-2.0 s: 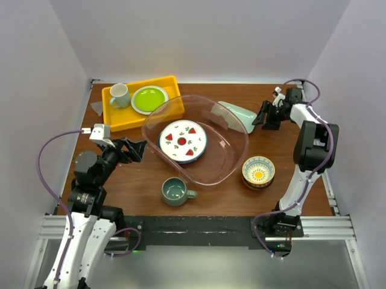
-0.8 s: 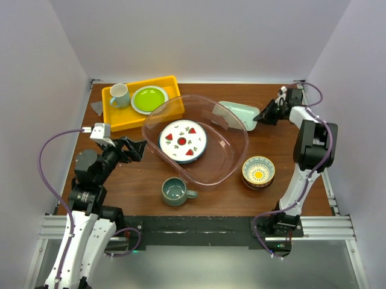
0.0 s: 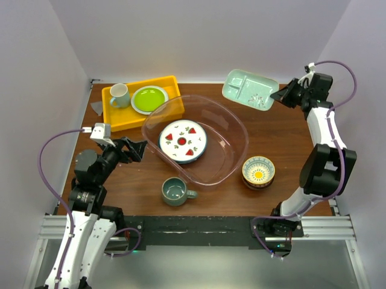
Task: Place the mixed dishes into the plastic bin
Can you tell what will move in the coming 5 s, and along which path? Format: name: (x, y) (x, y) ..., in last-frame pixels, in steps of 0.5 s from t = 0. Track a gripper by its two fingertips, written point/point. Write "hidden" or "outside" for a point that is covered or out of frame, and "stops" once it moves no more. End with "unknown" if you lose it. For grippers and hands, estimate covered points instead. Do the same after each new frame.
mint green divided dish: (250, 90) (241, 91) (220, 102) (211, 112) (207, 118) (203, 125) (200, 130) (196, 132) (189, 133) (186, 135) (185, 135)
robot's right gripper: (272, 96)/(272, 96) (266, 94)/(266, 94) (238, 103)/(239, 103) (234, 107)/(234, 107) (229, 109)/(229, 109) (224, 116)/(224, 116) (220, 120)/(220, 120) (215, 121)/(215, 121) (206, 123)/(206, 123) (203, 124)/(206, 123) (199, 123)/(209, 119)

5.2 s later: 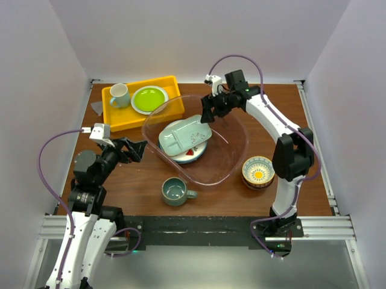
robot's right gripper: (202, 122)/(213, 115) (210, 126)/(221, 114) (235, 125)/(248, 110) (246, 133)/(260, 119) (253, 146)/(268, 130) (257, 152)/(271, 137) (258, 155)/(272, 140) (260, 155)/(275, 143) (262, 160)/(274, 150) stops

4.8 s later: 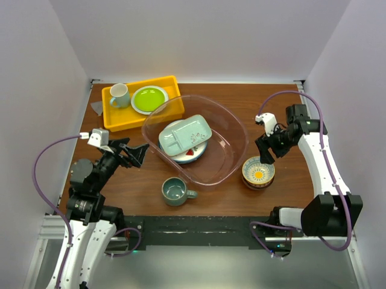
yellow and blue patterned bowl: (258, 170) (258, 170) (258, 170) (258, 170) (258, 170) (258, 170) (258, 170) (260, 165) (262, 160) (263, 155) (255, 151)
robot's left gripper: (129, 138)/(148, 143) (129, 138)/(148, 143) (129, 138)/(148, 143) (129, 138)/(148, 143) (129, 138)/(148, 143) (129, 138)/(148, 143) (129, 138)/(148, 143) (129, 138)/(148, 143) (129, 138)/(148, 143) (130, 138)/(148, 143) (137, 140)/(154, 146)
robot's right gripper: (262, 162)/(273, 152) (262, 162)/(273, 152) (262, 162)/(273, 152) (262, 162)/(273, 152) (262, 162)/(271, 153) (262, 164)/(268, 159) (266, 160)/(266, 160) (269, 153)/(269, 153) (272, 149)/(272, 149) (274, 142)/(274, 142) (265, 138)/(265, 138)

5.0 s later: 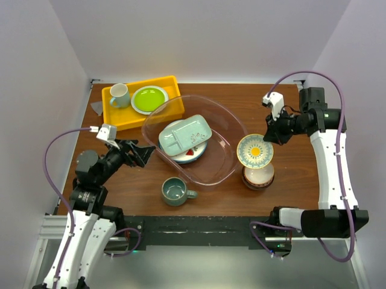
yellow and blue patterned bowl: (255, 151) (250, 155) (248, 156) (247, 156) (247, 156) (247, 156) (245, 157) (245, 157) (245, 157) (239, 154) (225, 146)
robot's left gripper: (138, 141)/(154, 146) (150, 146)/(163, 148) (175, 153)/(189, 158) (186, 156)/(201, 161) (191, 156)/(206, 162) (194, 156)/(209, 162) (198, 157)/(213, 163) (201, 158)/(216, 164) (208, 154)/(225, 160) (224, 152)/(232, 154) (223, 149)/(223, 149)
robot's right gripper: (265, 138)/(265, 138) (259, 142)/(259, 142) (257, 142)/(257, 142) (256, 143)/(256, 142) (255, 143)/(255, 143) (255, 143)/(255, 143) (254, 143)/(254, 143) (254, 143)/(254, 143) (254, 144)/(254, 143) (253, 144)/(253, 143) (250, 146)/(254, 137)

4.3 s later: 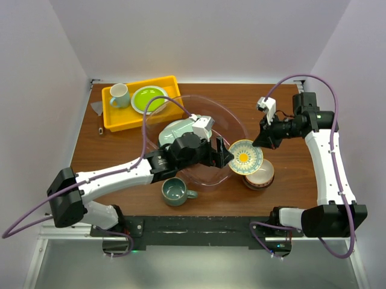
yellow and blue patterned bowl: (245, 157) (231, 150) (217, 142) (206, 137) (205, 141) (205, 145) (207, 150) (209, 152) (210, 155) (211, 157) (212, 159)
robot's left gripper: (216, 151)/(233, 156) (229, 151)/(229, 151) (210, 139)/(210, 139) (191, 134)/(191, 134) (189, 137)/(189, 137) (191, 140)/(191, 140) (195, 144)/(195, 144) (197, 146)/(197, 146) (199, 149)/(199, 149) (199, 152)/(199, 152) (201, 153)/(201, 153)
robot's right gripper: (253, 144)/(254, 143) (253, 143)/(253, 143) (247, 146)/(253, 128) (249, 147)/(259, 129) (254, 143)/(267, 130) stops

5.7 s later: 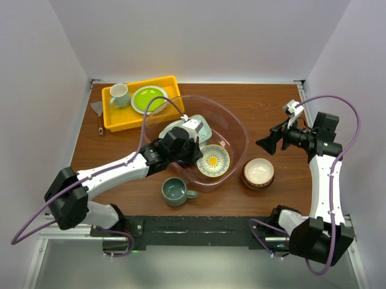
yellow and blue patterned bowl: (213, 161) (213, 162) (216, 161) (223, 156) (220, 152) stops
robot's left gripper: (201, 154)/(201, 154) (201, 156)/(201, 156) (205, 154)/(205, 154) (213, 149)/(213, 149) (208, 142)/(217, 146) (200, 125)/(217, 133) (180, 121)/(200, 130) (156, 127)/(178, 137) (147, 132)/(168, 142) stops

